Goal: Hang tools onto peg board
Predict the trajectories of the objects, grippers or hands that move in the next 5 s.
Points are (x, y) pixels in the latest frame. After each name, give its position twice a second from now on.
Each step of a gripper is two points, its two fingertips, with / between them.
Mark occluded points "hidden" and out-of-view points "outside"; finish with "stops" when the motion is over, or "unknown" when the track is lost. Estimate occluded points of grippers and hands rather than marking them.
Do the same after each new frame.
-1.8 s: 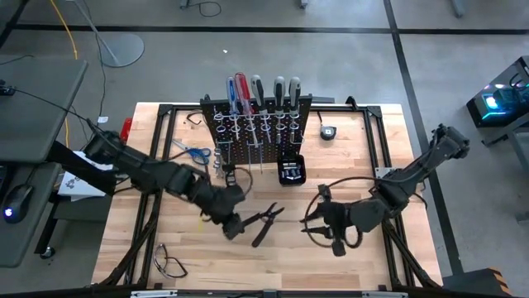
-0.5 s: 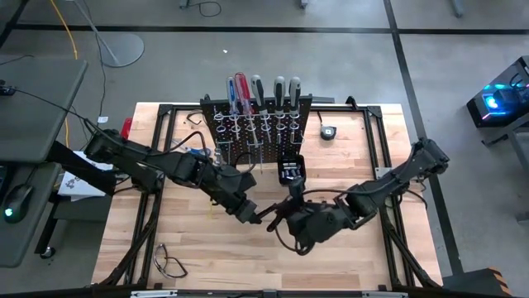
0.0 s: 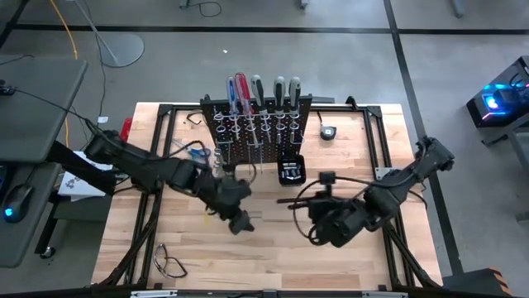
black-handled pliers: (298, 203) (316, 172) (319, 142) (314, 133) (308, 131) (298, 129) (296, 136) (294, 138) (295, 139) (295, 140) (298, 144)
black pegboard with tools: (257, 131) (257, 131) (257, 131) (257, 131) (257, 131) (248, 131) (245, 137) stops
robot's left gripper: (250, 220)/(254, 226) (235, 250)/(241, 258) (234, 251)/(239, 255) (235, 249)/(240, 255) (227, 256)/(232, 263) (224, 256)/(229, 264) (224, 255)/(229, 263) (222, 251)/(227, 260) stops
robot's right gripper: (302, 201)/(302, 200) (320, 184)/(320, 184) (320, 142)/(320, 142) (313, 129)/(313, 128) (306, 124)/(306, 123) (290, 123)/(291, 122) (290, 135)/(290, 134) (292, 134)/(292, 133) (292, 133)/(292, 132) (289, 134)/(289, 133) (289, 139)/(289, 138)

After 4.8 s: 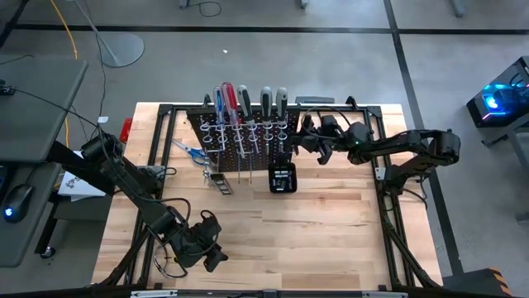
black-handled pliers: (294, 142) (304, 148) (313, 155) (320, 169) (315, 189) (301, 199) (298, 199) (296, 200) (293, 201) (290, 201) (292, 198)
robot's left gripper: (221, 250)/(227, 258) (221, 249)/(226, 257) (221, 249)/(226, 257) (238, 255)/(243, 263) (280, 204)/(281, 212) (285, 180)/(288, 193) (285, 180)/(286, 187) (286, 184)/(286, 184) (277, 190)/(277, 192) stops
robot's right gripper: (289, 136)/(289, 136) (291, 143)/(290, 143) (304, 151)/(304, 150) (326, 170)/(326, 169) (318, 185)/(318, 184) (298, 196)/(298, 195) (296, 194)/(295, 194) (297, 201)/(296, 196) (303, 196)/(301, 186) (299, 186)/(298, 178) (298, 183)/(298, 182)

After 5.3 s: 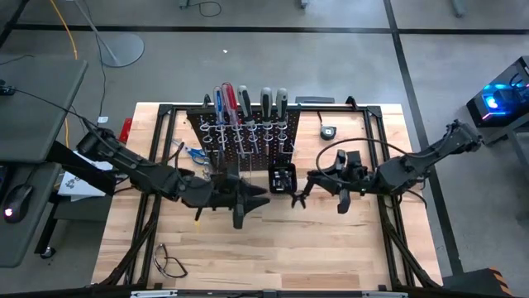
black-handled pliers: (298, 191) (307, 174) (311, 140) (303, 138) (299, 141) (300, 142) (299, 140) (297, 139) stops
robot's left gripper: (269, 190)/(271, 197) (241, 220)/(245, 226) (238, 222)/(241, 228) (238, 223)/(241, 228) (237, 222)/(241, 228) (238, 221)/(241, 227) (238, 220)/(242, 225) stops
robot's right gripper: (307, 177)/(307, 176) (320, 157)/(320, 156) (329, 132)/(329, 131) (312, 130)/(312, 129) (308, 133)/(308, 132) (316, 131)/(316, 130) (309, 128)/(309, 127) (308, 129)/(307, 128) (299, 130)/(299, 129) (302, 125)/(302, 124) (299, 129)/(299, 128)

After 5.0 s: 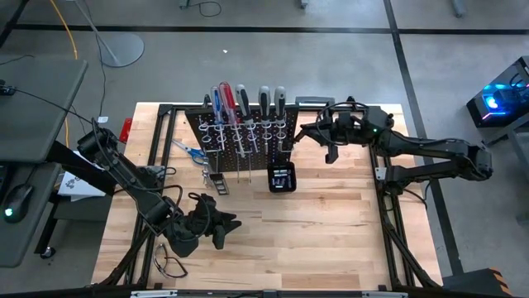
black-handled pliers: (295, 139) (290, 146) stops
tape measure: hidden (328, 132) (328, 132) (328, 132) (328, 132) (324, 140) (320, 147) (314, 167) (306, 195) (294, 201) (288, 209)
robot's left gripper: (237, 216)/(241, 222) (237, 217)/(241, 222) (228, 231)/(232, 237) (206, 216)/(209, 223) (199, 193)/(201, 196) (204, 181)/(207, 182) (202, 177)/(205, 179) (193, 184)/(194, 191) (200, 210)/(201, 219) (236, 199)/(235, 207) (247, 200)/(243, 205)
robot's right gripper: (299, 129)/(299, 128) (300, 129)/(301, 120) (315, 144)/(317, 136) (315, 136)/(323, 132) (321, 128)/(329, 126) (316, 125)/(323, 121) (323, 139)/(323, 139) (319, 153)/(319, 153) (317, 183)/(317, 183) (294, 195)/(294, 195) (296, 211)/(296, 211)

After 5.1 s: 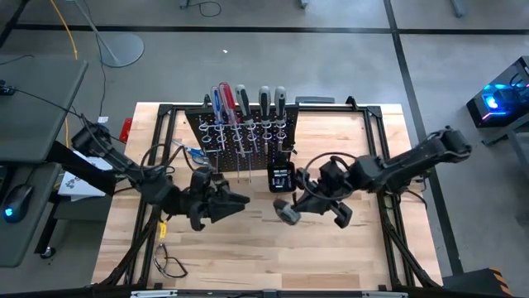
tape measure: (287, 212) (264, 221) (262, 216) (260, 212) (258, 213) (256, 235) (252, 239) (249, 237) (250, 236) (250, 235) (246, 233)
robot's left gripper: (249, 201)/(244, 206) (231, 228)/(219, 234) (183, 225)/(169, 234) (191, 216)/(182, 225) (196, 210)/(188, 219) (232, 227)/(228, 235) (244, 223)/(236, 232) (249, 219)/(241, 228) (247, 221)/(241, 228) (243, 219)/(240, 222) (243, 204)/(234, 214)
robot's right gripper: (293, 209)/(293, 209) (264, 217)/(264, 217) (240, 238)/(240, 238) (254, 212)/(254, 212) (254, 210)/(254, 210) (258, 234)/(258, 234) (250, 238)/(250, 238) (243, 230)/(243, 230) (246, 226)/(246, 226) (249, 229)/(249, 229) (237, 228)/(237, 228)

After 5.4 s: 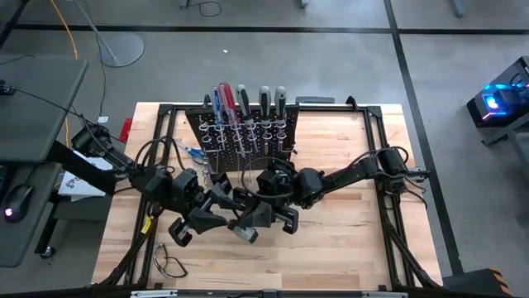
tape measure: (243, 231) (241, 230) (238, 227) (231, 223) (240, 224) (245, 210) (263, 226) (250, 216) (249, 207) (251, 202) (254, 197)
robot's left gripper: (238, 207)/(229, 220) (240, 209)/(234, 219) (240, 209)/(240, 209) (232, 203)/(232, 203) (231, 208)/(231, 208) (239, 197)/(239, 198) (262, 215)/(262, 215) (250, 201)/(250, 201) (252, 197)/(252, 197) (253, 192)/(253, 192) (253, 188)/(253, 188)
robot's right gripper: (238, 223)/(238, 223) (235, 219)/(235, 219) (233, 218)/(233, 218) (236, 219)/(228, 216) (241, 224)/(235, 219) (273, 199)/(273, 191) (301, 194)/(305, 187) (302, 194)/(306, 187) (301, 192)/(305, 185) stops

